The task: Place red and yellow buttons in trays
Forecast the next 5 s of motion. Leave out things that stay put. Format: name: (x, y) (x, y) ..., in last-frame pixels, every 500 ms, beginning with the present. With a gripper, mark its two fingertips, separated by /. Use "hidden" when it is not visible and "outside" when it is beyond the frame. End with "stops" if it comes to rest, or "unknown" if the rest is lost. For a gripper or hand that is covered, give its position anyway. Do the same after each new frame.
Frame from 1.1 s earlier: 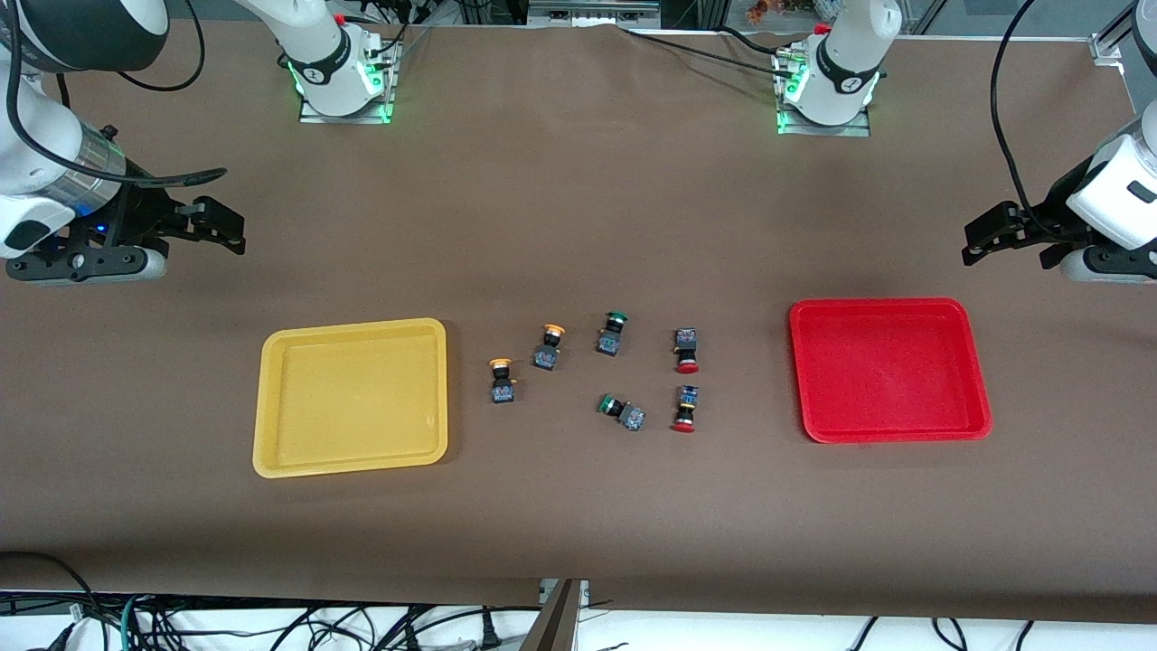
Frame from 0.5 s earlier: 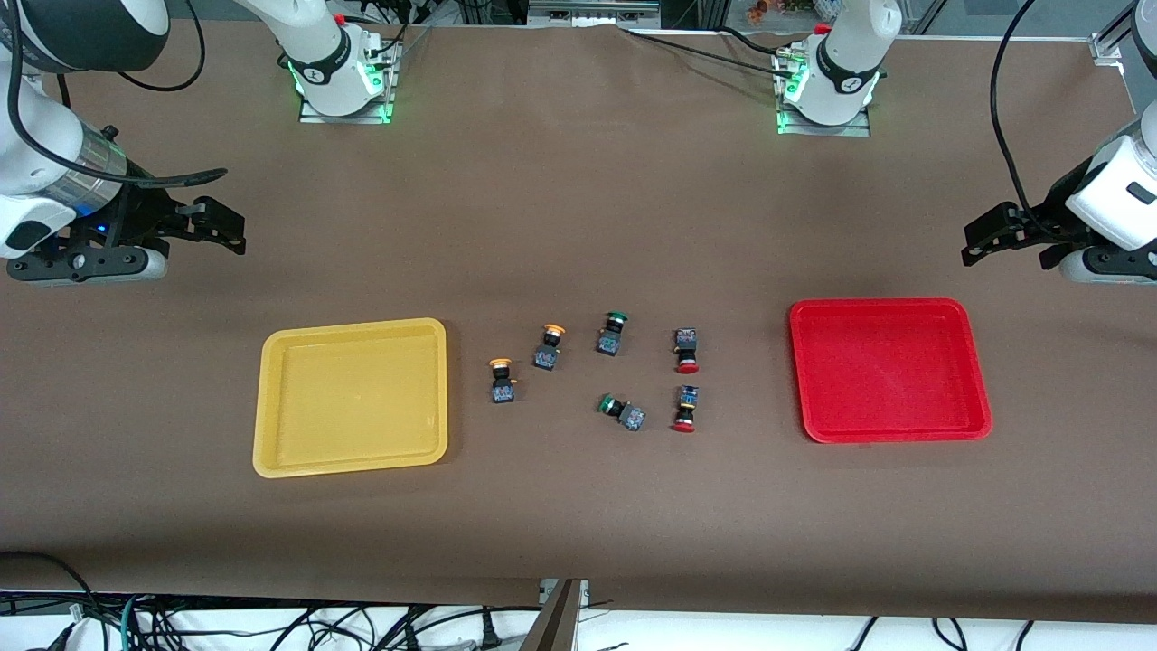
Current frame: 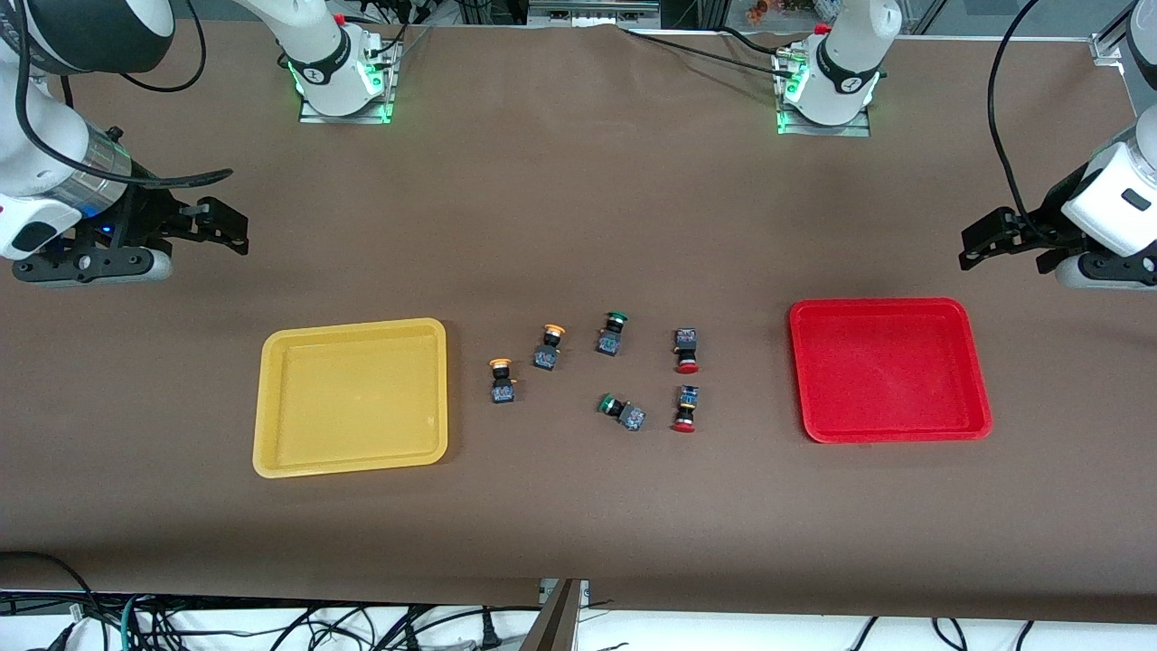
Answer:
yellow-capped push button: (501, 380) (501, 380) (501, 380) (501, 380) (501, 380) (502, 379) (508, 377) (474, 378) (361, 404) stops
red-capped push button: (685, 351) (685, 351) (685, 351) (685, 351) (685, 351) (682, 350) (686, 342) (771, 322) (883, 349) (874, 357) (870, 359)
robot's left gripper: (964, 263)/(1035, 266) (909, 280)/(977, 289) (769, 302)/(830, 315) (688, 320)/(737, 336) (661, 333)/(706, 349) (655, 333)/(693, 348) (668, 333)/(688, 341) (767, 298)/(791, 307) (879, 342)/(900, 351) (861, 354)/(892, 368) (792, 361)/(844, 383)
robot's right gripper: (174, 254)/(243, 249) (175, 255)/(245, 250) (176, 255)/(245, 250) (240, 271)/(305, 262) (419, 362)/(472, 354) (468, 390)/(516, 383) (485, 392)/(515, 389) (462, 388)/(485, 385) (350, 409)/(373, 402) (347, 399)/(390, 387) (454, 361)/(498, 364)

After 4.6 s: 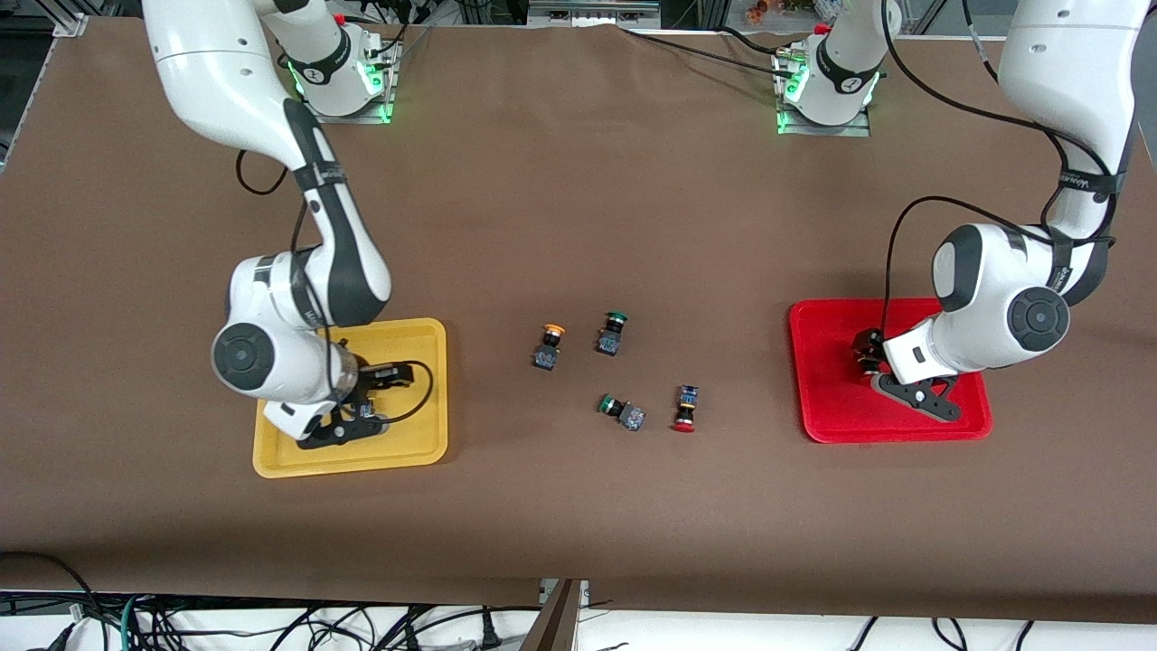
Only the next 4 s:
yellow-capped push button: (548, 347) (548, 347) (550, 348) (549, 350) (500, 358) (418, 376) stops
red-capped push button: (685, 409) (685, 409) (685, 409) (684, 409) (678, 411) hidden (845, 370) stops
robot's left gripper: (857, 355)/(897, 374) (753, 359)/(805, 378) (661, 380)/(709, 390) (651, 389)/(694, 398) (675, 399)/(692, 402) (812, 372)/(832, 374) (852, 364)/(871, 366) (866, 368)/(919, 370) (953, 306)/(1028, 304)
robot's right gripper: (361, 391)/(406, 382) (479, 357)/(522, 362) (523, 351)/(561, 362) (546, 348)/(568, 355) (493, 358)/(514, 360) (398, 374)/(422, 371) (382, 377)/(432, 371) (318, 323)/(378, 315) (233, 255)/(302, 247)

